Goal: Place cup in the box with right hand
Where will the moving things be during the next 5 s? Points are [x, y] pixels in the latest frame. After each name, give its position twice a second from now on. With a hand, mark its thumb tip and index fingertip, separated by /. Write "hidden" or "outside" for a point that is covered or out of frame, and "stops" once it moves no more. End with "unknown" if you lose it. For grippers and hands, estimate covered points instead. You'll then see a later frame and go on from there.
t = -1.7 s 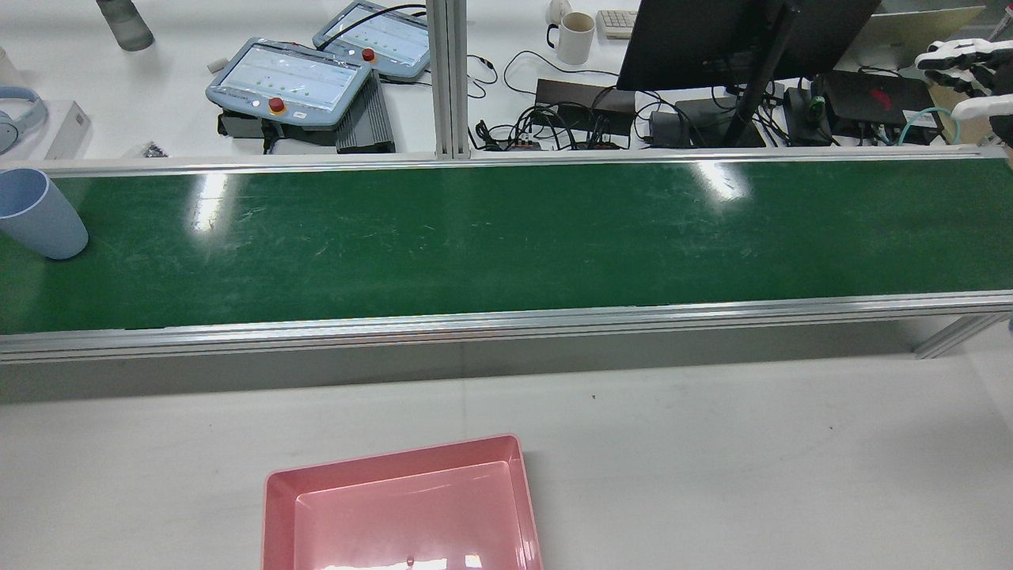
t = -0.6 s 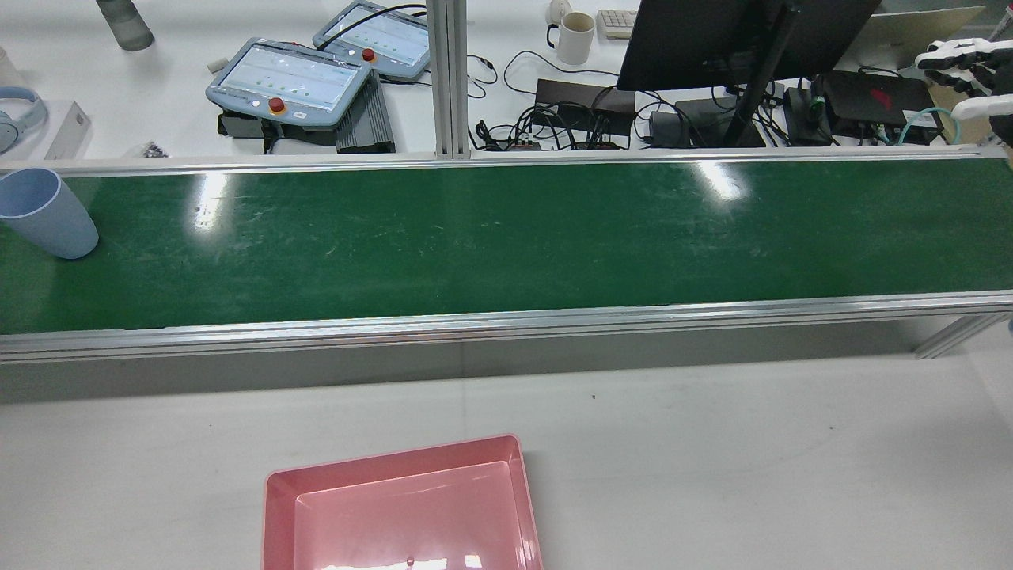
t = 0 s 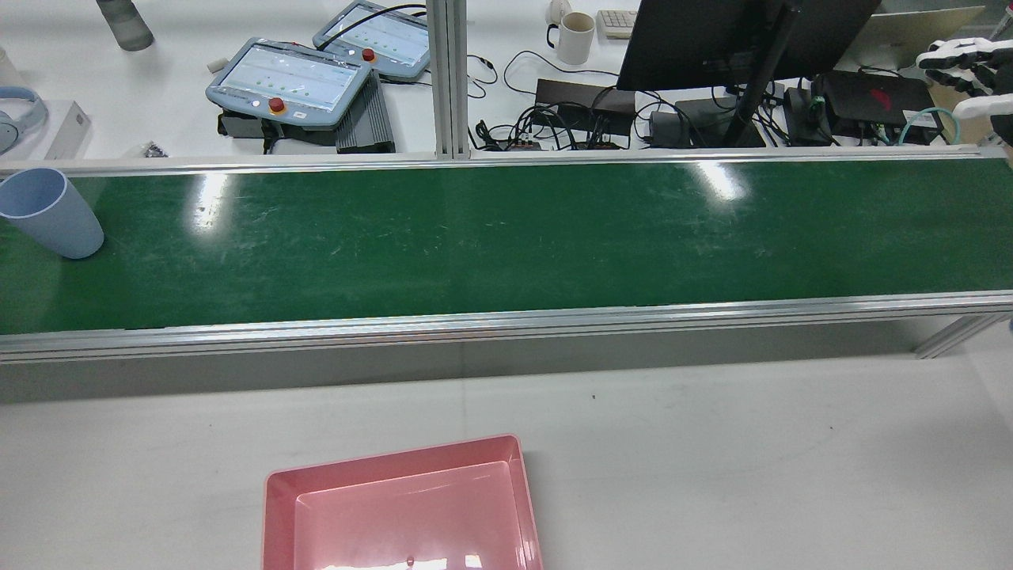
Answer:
light blue plastic cup: [51, 212] [55, 212] [60, 212] [64, 212] [68, 212] [74, 212] [79, 211] [84, 211] [88, 211] [93, 211] [98, 211]

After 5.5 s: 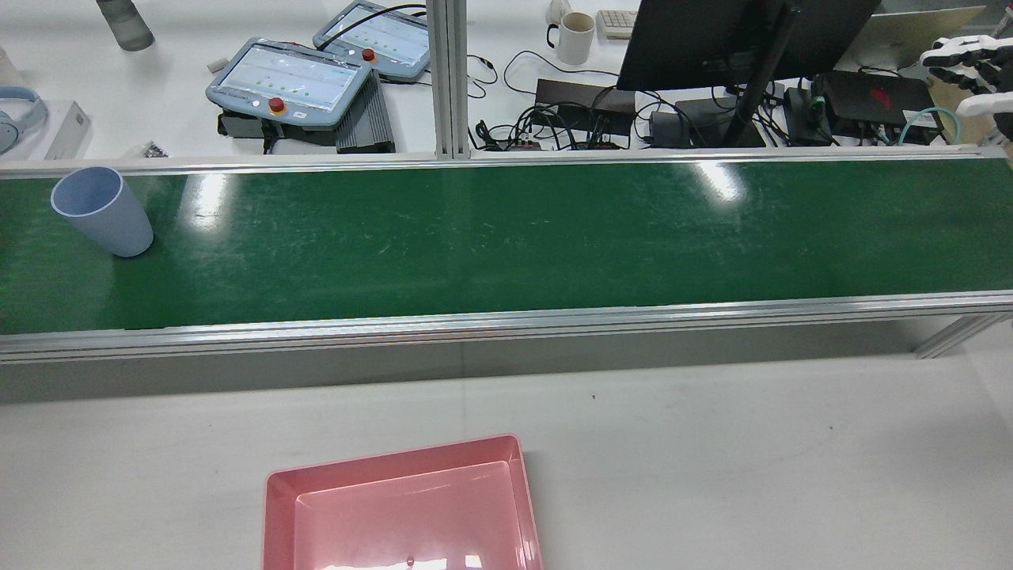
light blue plastic cup: [103, 211] [108, 211] [112, 211] [117, 211] [122, 210] [127, 209] [132, 209] [136, 209] [141, 209] [147, 209] [152, 209]

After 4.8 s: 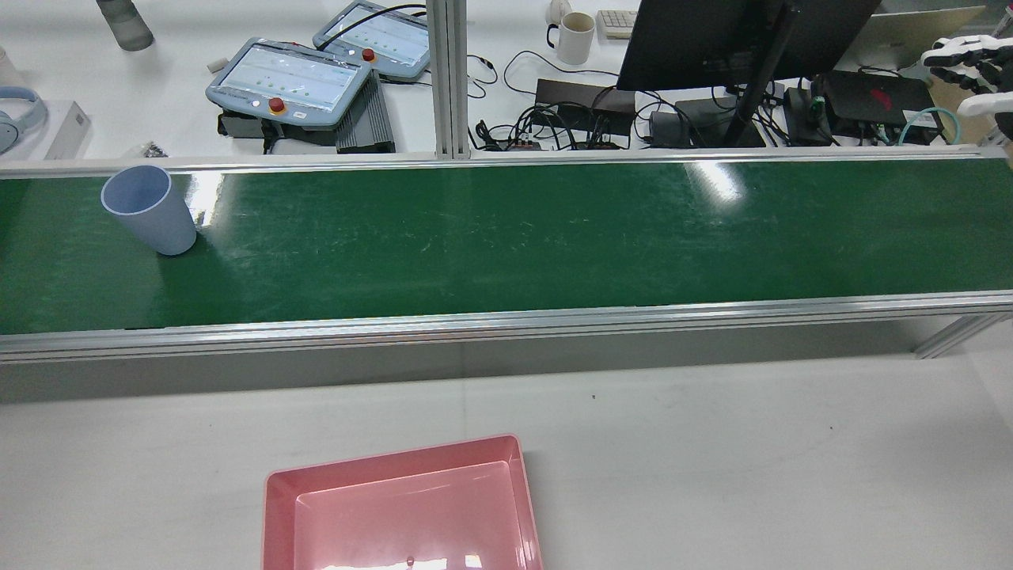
light blue plastic cup: [150, 209] [155, 209] [159, 209] [165, 209] [170, 208] [175, 207] [179, 207] [184, 207] [189, 207] [194, 207] [199, 207]

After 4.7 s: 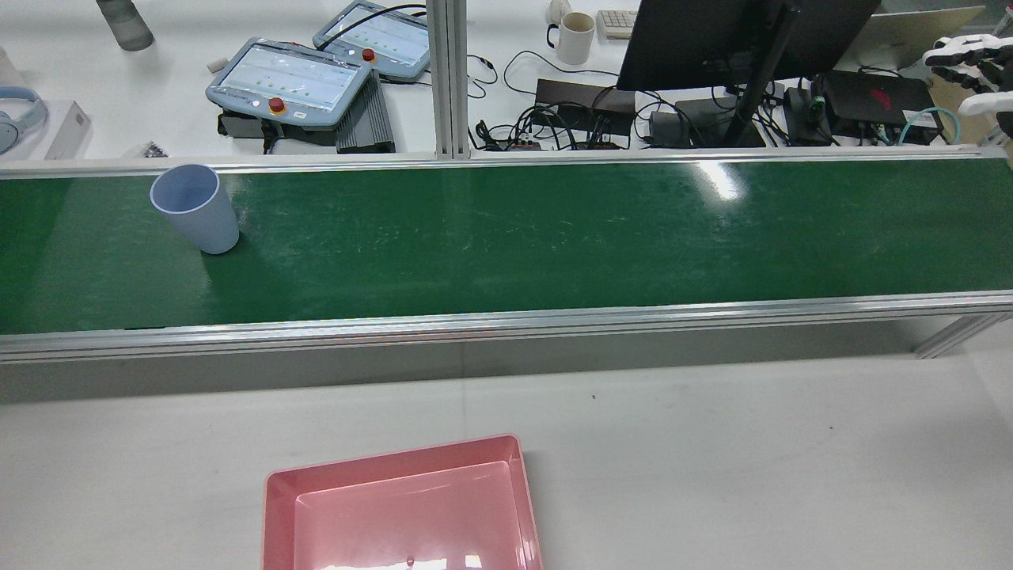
light blue plastic cup: [196, 207] [200, 207] [205, 207] [210, 207] [214, 207] [219, 206] [223, 206] [228, 206] [233, 206] [237, 206] [242, 206]

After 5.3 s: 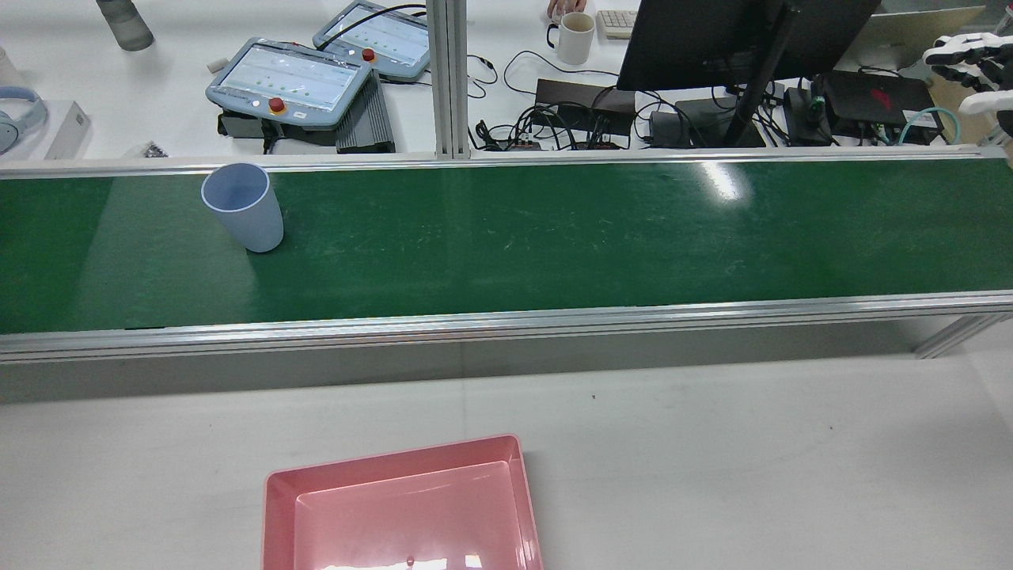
light blue plastic cup: [244, 206] [247, 206] [254, 206] [257, 206] [263, 206] [269, 206] [274, 205] [279, 204] [281, 204] [287, 204] [292, 204]
hand (human hand) on the left: [581, 10]/[559, 16] [581, 10]/[557, 18] [581, 10]/[559, 19] [581, 9]/[559, 19] [587, 7]/[567, 11] [600, 5]/[600, 15] [604, 6]/[611, 19] [582, 10]/[559, 19] stops

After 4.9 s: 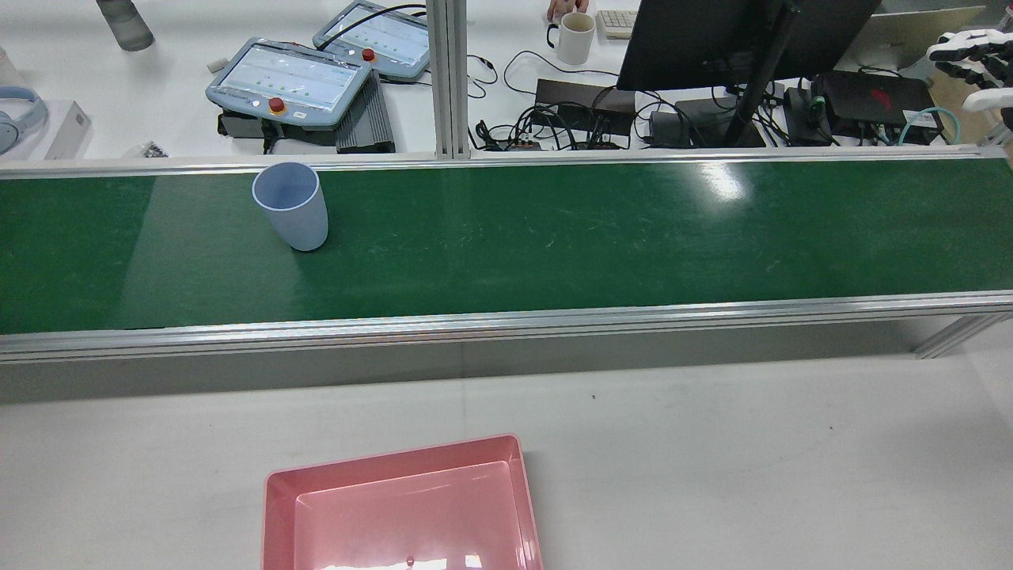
light blue plastic cup: [291, 204] [296, 204] [301, 204] [305, 204] [310, 204] [315, 204] [319, 204] [324, 204] [327, 204] [332, 204] [337, 203]

